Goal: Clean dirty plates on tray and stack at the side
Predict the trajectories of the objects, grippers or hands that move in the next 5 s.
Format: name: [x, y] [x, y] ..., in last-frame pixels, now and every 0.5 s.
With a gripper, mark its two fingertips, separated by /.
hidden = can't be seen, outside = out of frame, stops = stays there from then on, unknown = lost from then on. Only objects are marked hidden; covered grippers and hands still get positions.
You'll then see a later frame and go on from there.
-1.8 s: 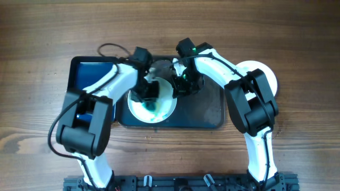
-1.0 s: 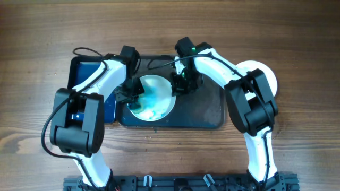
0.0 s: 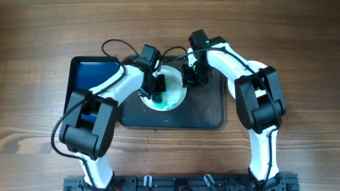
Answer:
white plate with blue smears: [163, 88] [158, 88] [166, 87] [184, 85] [188, 79] [190, 71] [199, 79] [228, 81] [252, 83] stops
green and yellow sponge: [158, 96] [145, 95] [137, 86] [131, 72] [130, 70] [130, 70] [130, 70] [129, 71] [123, 75] [94, 92] [102, 89]
robot's left gripper: [161, 92]/[162, 92] [137, 91]/[137, 91] [142, 71]/[142, 71] [130, 67]/[131, 67] [130, 68]/[130, 68] [130, 68]/[130, 68] [130, 69]/[130, 69] [130, 69]/[130, 69] [126, 74]/[126, 74] [94, 87]/[94, 87] [73, 84]/[101, 80]
robot's right gripper: [185, 87]/[185, 87] [180, 87]/[180, 87] [185, 90]/[185, 90] [209, 75]/[209, 74] [205, 74]/[205, 74] [209, 71]/[209, 71] [241, 62]/[241, 63] [283, 91]/[283, 91] [260, 78]/[278, 89] [226, 67]/[252, 71] [230, 67]/[258, 70]

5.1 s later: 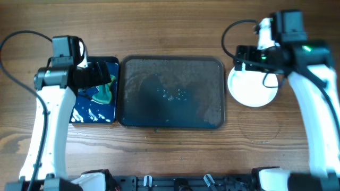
robot's left gripper: [78, 80]/[106, 74] [84, 80]/[111, 72] [84, 80]/[111, 72] [85, 80]/[111, 72] [85, 80]/[111, 72] [85, 80]/[111, 72] [81, 79]/[108, 72] [78, 79]/[107, 76] [87, 98]/[115, 98] [88, 102]/[115, 101] [88, 102]/[115, 101]
robot's right gripper: [237, 59]/[266, 63] [271, 63]/[311, 65] [248, 58]/[282, 54] [233, 98]/[258, 91] [225, 106]/[250, 96] stops

